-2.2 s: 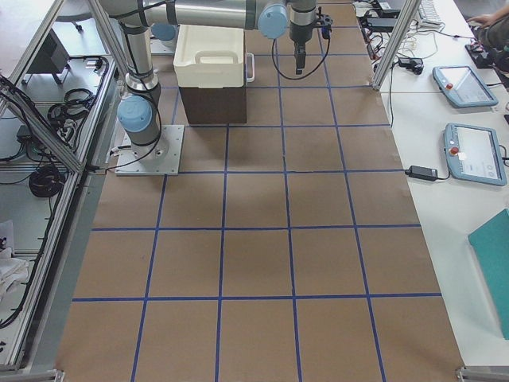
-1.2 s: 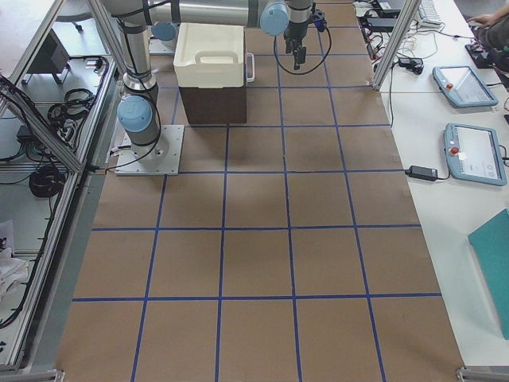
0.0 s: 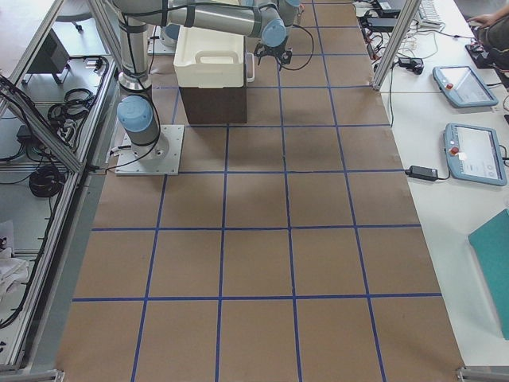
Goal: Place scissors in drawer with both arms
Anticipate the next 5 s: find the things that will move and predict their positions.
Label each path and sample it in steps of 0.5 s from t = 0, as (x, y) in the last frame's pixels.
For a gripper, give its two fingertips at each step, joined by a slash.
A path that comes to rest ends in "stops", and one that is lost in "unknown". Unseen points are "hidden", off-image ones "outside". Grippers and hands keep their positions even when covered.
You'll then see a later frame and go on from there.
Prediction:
wooden drawer with white handle: (226, 71) (226, 71) (226, 71) (226, 71) (226, 71) (226, 71) (227, 71) (229, 71) (233, 71) (236, 71) (240, 71)
robot's left gripper: outside outside outside outside (304, 1)/(290, 5) (308, 9)/(294, 10) (305, 11)/(290, 11) (303, 12)/(290, 13) stops
robot's right gripper: (259, 64)/(279, 70) (256, 67)/(275, 72) (258, 66)/(277, 70) (255, 65)/(273, 70) (252, 65)/(271, 71) (251, 68)/(270, 74) (251, 70)/(270, 76) (253, 72)/(271, 77) (257, 72)/(275, 77) (261, 72)/(280, 76) (265, 72)/(284, 76)

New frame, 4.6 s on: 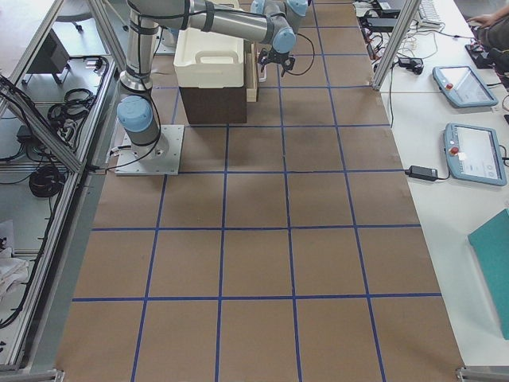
wooden drawer with white handle: (237, 71) (240, 71) (245, 71) (250, 71) (254, 72) (257, 72) (261, 72) (263, 72) (265, 72) stops
robot's left gripper: (302, 14)/(291, 14) (302, 15)/(291, 15) (301, 15)/(292, 15) (299, 14)/(294, 15) (301, 10)/(296, 10) (304, 2)/(299, 2) outside outside (279, 8)/(272, 7) (272, 15)/(265, 15) (272, 18)/(265, 17)
robot's right gripper: (262, 72)/(280, 76) (266, 72)/(284, 76) (270, 73)/(289, 76) (276, 73)/(295, 74) (280, 72)/(299, 73) (283, 72)/(302, 71) (287, 72)/(306, 71) (289, 72)/(309, 71) (292, 72)/(311, 70) (293, 72)/(313, 70) (296, 67)/(316, 65)

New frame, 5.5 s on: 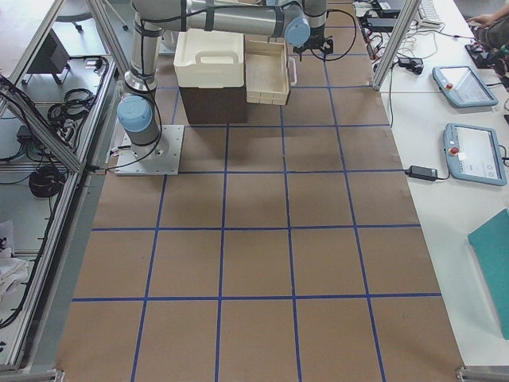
orange-handled scissors: hidden (266, 46) (263, 53) (260, 61) (257, 65) (255, 67) (254, 69) stops
robot's left gripper: (272, 28)/(265, 27) (270, 44)/(263, 44) (267, 57)/(260, 56) (263, 64)/(256, 63) (262, 65)/(255, 64) (260, 67)/(253, 66) (258, 69)/(251, 67) (262, 69)/(245, 65) (266, 68)/(247, 64) (273, 61)/(254, 58) (286, 41)/(266, 41)
robot's right gripper: (302, 60)/(323, 61) (304, 56)/(323, 64) (303, 55)/(314, 68) (297, 55)/(302, 71) (294, 58)/(298, 73) stops

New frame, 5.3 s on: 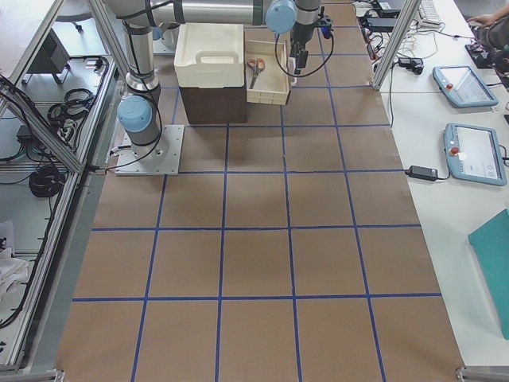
robot's left gripper: (295, 24)/(275, 26) outside outside outside outside outside outside stops

